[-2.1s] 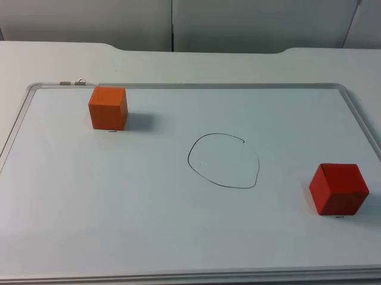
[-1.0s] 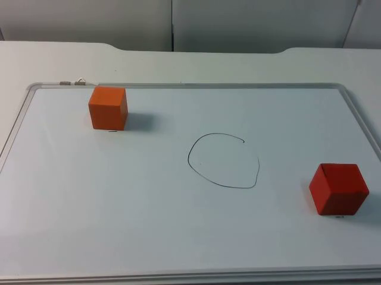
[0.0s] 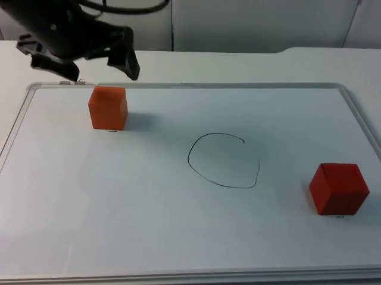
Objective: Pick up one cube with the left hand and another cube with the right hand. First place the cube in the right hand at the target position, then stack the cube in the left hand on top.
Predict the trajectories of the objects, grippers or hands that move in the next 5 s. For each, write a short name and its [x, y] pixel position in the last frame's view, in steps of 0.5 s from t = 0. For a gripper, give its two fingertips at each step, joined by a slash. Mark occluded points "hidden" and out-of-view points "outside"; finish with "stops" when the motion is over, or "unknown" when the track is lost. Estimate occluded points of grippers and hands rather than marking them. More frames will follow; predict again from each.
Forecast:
orange cube: [108, 108] [108, 108] [109, 98] hidden hidden hidden hidden hidden hidden hidden hidden
red cube: [339, 189] [339, 189] [339, 189] [339, 189] [339, 189] [339, 189] [339, 189] [339, 189] [339, 189] [346, 161] [355, 127]
robot's left gripper: [85, 80]/[132, 80] [94, 112]/[139, 114] [105, 107]/[129, 108] outside outside stops
robot's right gripper: outside outside outside outside outside outside outside [365, 130]/outside [315, 171]/[380, 167] [321, 179]/[362, 179] [328, 168]/[362, 167]

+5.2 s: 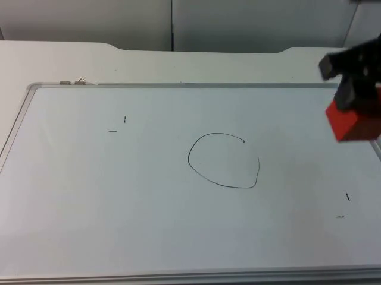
red cube: [358, 113] [374, 27] [336, 31] [284, 57] [255, 107] [235, 152] [230, 150] stops
robot's right gripper: [345, 104]/outside outside outside [269, 61]/[307, 44] [232, 106]/[261, 95] [216, 149]/[242, 138] [210, 147]/[236, 137] [194, 121]/[244, 104] outside stops

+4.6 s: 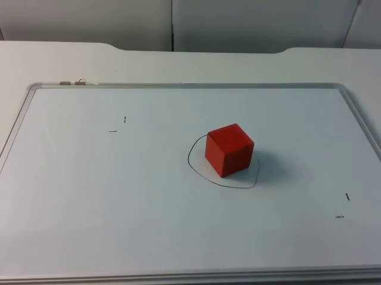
robot's left gripper: outside outside/[12, 18] [182, 58]/[210, 73] [232, 88]/[256, 104] [231, 108]/[253, 124] [233, 117]/[254, 134] [236, 89]/[277, 120] outside outside stops

